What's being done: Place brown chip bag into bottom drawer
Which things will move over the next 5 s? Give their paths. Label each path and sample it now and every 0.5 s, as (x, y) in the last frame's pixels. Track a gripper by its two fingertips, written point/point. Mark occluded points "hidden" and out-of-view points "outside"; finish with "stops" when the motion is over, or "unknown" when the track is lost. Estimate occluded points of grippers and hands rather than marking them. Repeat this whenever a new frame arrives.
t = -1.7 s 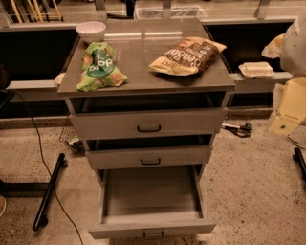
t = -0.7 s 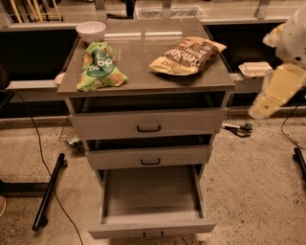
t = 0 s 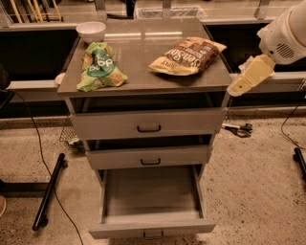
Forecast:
robot gripper: (231, 92)/(258, 34) (227, 91)/(256, 37) (221, 89)/(251, 38) (204, 85)/(231, 40) (191, 84)/(218, 41) (182, 84)/(209, 42) (174, 83)/(200, 43) (171, 83)/(197, 42) (169, 83)/(194, 43) (170, 81)/(192, 44) (171, 79)/(189, 47)

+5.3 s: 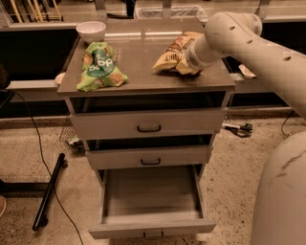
brown chip bag: (184, 53) (194, 55) (208, 60) (208, 62) (206, 68) (215, 84) (218, 90) (211, 104) (200, 129) (189, 154) (185, 163)
robot gripper: (177, 67)/(183, 57) (193, 63)/(196, 56) (210, 62)/(212, 57) (210, 64)/(212, 59) (208, 71)/(210, 67) (220, 87)/(221, 82) (223, 93)/(225, 87) (216, 105)/(217, 100) (204, 130)/(206, 124) (192, 154)/(194, 149) (188, 162)/(190, 157)

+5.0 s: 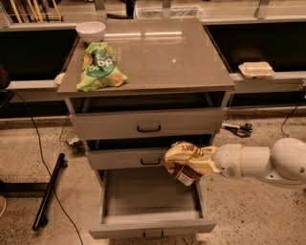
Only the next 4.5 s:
brown chip bag: (185, 163) (177, 173) (169, 182) (162, 190) (166, 193) (174, 192) (177, 188) (153, 209) stops
robot gripper: (188, 162)/(190, 157) (180, 173)/(181, 168) (172, 181)/(173, 176) (164, 188)/(165, 184) (169, 192)/(169, 188) (176, 193)/(177, 187) (178, 190)/(180, 179) (177, 190)/(175, 182) (173, 190)/(170, 182) (174, 190)/(171, 182)

